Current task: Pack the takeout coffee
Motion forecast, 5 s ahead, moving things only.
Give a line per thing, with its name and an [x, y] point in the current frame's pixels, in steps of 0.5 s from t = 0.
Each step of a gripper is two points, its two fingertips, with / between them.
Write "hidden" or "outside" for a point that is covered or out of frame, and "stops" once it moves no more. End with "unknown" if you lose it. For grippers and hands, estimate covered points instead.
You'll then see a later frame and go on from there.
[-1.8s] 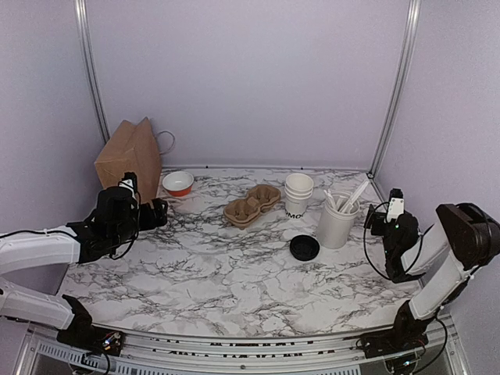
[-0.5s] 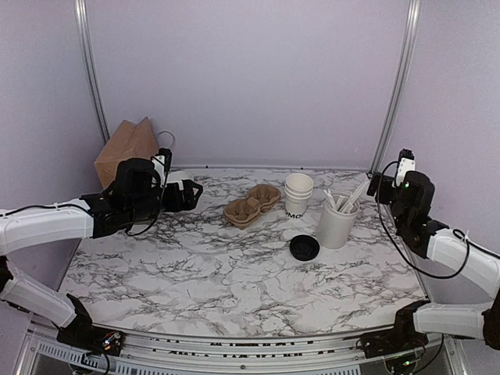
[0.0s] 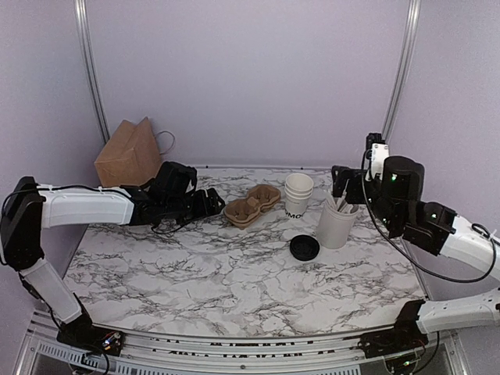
robot's left gripper: [199, 213]/[223, 204] [192, 216]/[215, 206] [169, 204]/[192, 194] [164, 203]/[188, 194] [162, 204]/[186, 196] [162, 205]/[186, 196] [163, 207]/[187, 198] [164, 209]/[188, 201] stops
robot's right gripper: [333, 169]/[366, 172] [259, 198]/[294, 185] [225, 201]/[244, 192] [223, 216]/[236, 208] [232, 212]/[243, 206] [231, 217]/[242, 211] [231, 223]/[240, 216] [233, 223]/[239, 218] [231, 221]/[238, 216] [232, 220]/[236, 217] [233, 216]/[236, 214]

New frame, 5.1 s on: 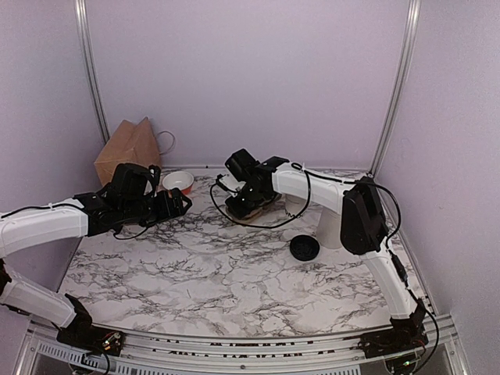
brown pulp cup carrier: [252, 202] [248, 201] [248, 198] [248, 197] [246, 195] [245, 195] [229, 226] [227, 247] [227, 262] stops
robot's left gripper: [166, 212]/[190, 203] [168, 216]/[192, 206] [170, 220]/[193, 210] [171, 221]/[195, 211] [172, 221]/[195, 211] [158, 211]/[182, 200] [137, 197]/[161, 183] [143, 202]/[166, 188] [154, 210]/[177, 199] [125, 159]/[152, 144] [107, 151]/[129, 130]
robot's right gripper: [234, 215]/[237, 213] [234, 207]/[235, 206] [234, 192]/[235, 191] [234, 190]/[235, 189] [236, 179]/[236, 178] [231, 180]/[232, 179] [201, 226]/[201, 225] [216, 285]/[218, 277] [222, 290]/[233, 270] [222, 247]/[237, 234] [225, 228]/[241, 217]

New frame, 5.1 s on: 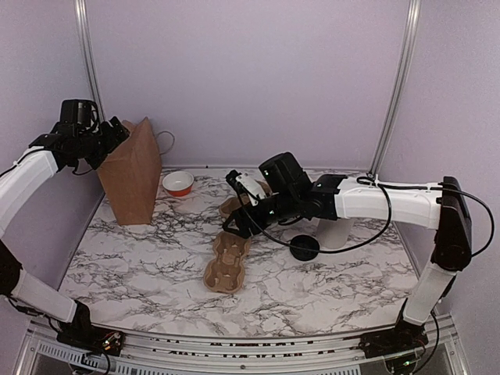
brown paper bag: [130, 172] [130, 172] [131, 172] [125, 170] [117, 191] [116, 202] [116, 202] [116, 202] [116, 202] [119, 200] [123, 197]
robot's left gripper: [106, 153]/[128, 132] [108, 156]/[127, 133] [108, 159]/[126, 136] [98, 182]/[115, 157] [89, 239]/[103, 211] [66, 219]/[81, 191] [37, 176]/[61, 149] [61, 162]/[90, 149] [74, 166]/[93, 162] [83, 168]/[90, 166] [97, 162]/[97, 162]
robot's right gripper: [224, 228]/[240, 218] [222, 227]/[237, 217] [221, 228]/[236, 218] [219, 229]/[234, 219] [216, 236]/[231, 227] [211, 231]/[225, 223] [212, 233]/[227, 224] [219, 232]/[234, 222] [221, 233]/[236, 222] [223, 234]/[239, 222] [229, 223]/[244, 210]

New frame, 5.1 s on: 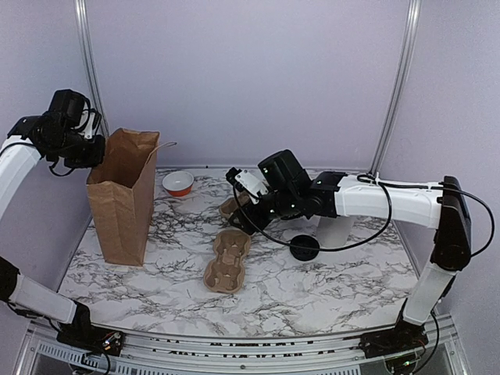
brown paper bag: [123, 196] [134, 193] [143, 191] [144, 191] [145, 191] [145, 193] [145, 193] [147, 195] [156, 200] [182, 203] [203, 209]
brown pulp cup carrier: [227, 262] [227, 262] [227, 262] [226, 263] [224, 263] [223, 264] [226, 251] [236, 219] [245, 164] [230, 127] [215, 141]
robot's left gripper: [101, 159]/[101, 159] [116, 156]/[116, 156] [118, 153]/[118, 153] [119, 154]/[120, 154] [120, 154]/[120, 154] [121, 156]/[121, 156] [121, 156]/[121, 156] [123, 157]/[123, 157] [134, 162]/[134, 162] [164, 159]/[164, 159] [188, 158]/[189, 158]
robot's right gripper: [230, 223]/[245, 209] [224, 233]/[234, 219] [229, 264]/[235, 250] [224, 270]/[229, 257] [224, 271]/[228, 259] [223, 266]/[226, 259] [226, 253]/[230, 247] [238, 218]/[243, 212] [254, 163]/[261, 157] [240, 115]/[247, 112] [218, 133]/[224, 130]

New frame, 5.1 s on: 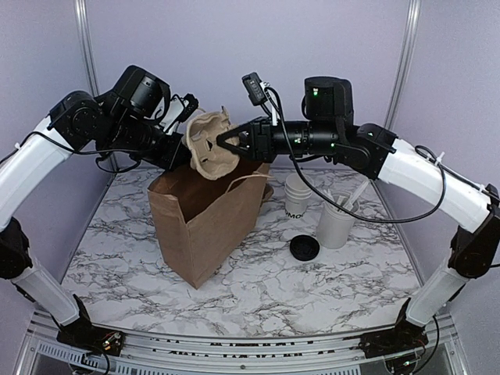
brown paper bag: [206, 210] [213, 216] [226, 235] [228, 240] [229, 239] stops
brown pulp cup carrier: [213, 144] [220, 176] [232, 187] [233, 201] [233, 214] [235, 220] [237, 223] [238, 227] [236, 228] hidden hidden
robot's left gripper: [189, 159]/[189, 159] [198, 170]/[198, 170] [210, 187]/[210, 187] [208, 194]/[208, 194] [211, 193]/[211, 193] stops
robot's right gripper: [217, 141]/[223, 139] [224, 174]/[230, 170] [242, 183]/[249, 179] [236, 201]/[243, 196] [240, 206]/[247, 200] [242, 213]/[249, 207] [244, 217]/[250, 211] [246, 221]/[253, 215] [244, 224]/[254, 214] [241, 225]/[256, 211] [231, 213]/[251, 197]

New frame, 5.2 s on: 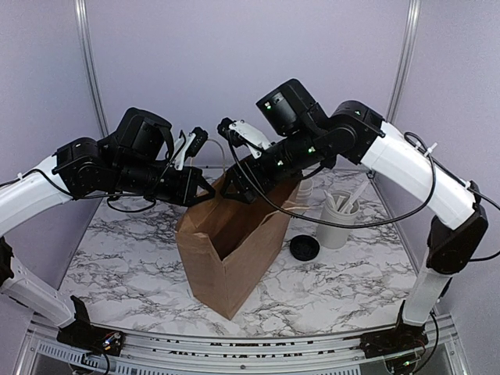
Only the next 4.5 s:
brown paper bag: [233, 240] [223, 228] [195, 212] [172, 206] [153, 206] [137, 204] [128, 202] [123, 201] stops
brown pulp cup carrier: hidden [233, 256] hidden [177, 230] hidden hidden hidden hidden hidden hidden
robot's left gripper: [213, 194]/[213, 194] [202, 185]/[202, 185] [167, 173]/[167, 173] [146, 171]/[147, 171] [122, 169]/[122, 169] [103, 171]/[103, 171] [97, 164]/[97, 164] [85, 168]/[106, 155] [65, 146]/[92, 131] [108, 128]/[137, 121]
robot's right gripper: [221, 194]/[244, 178] [220, 141]/[245, 132] [245, 115]/[272, 111] [264, 129]/[293, 125] [280, 139]/[307, 137] [275, 149]/[302, 146] [274, 153]/[301, 149] [275, 169]/[301, 163] [277, 172]/[303, 165] [281, 177]/[301, 171]

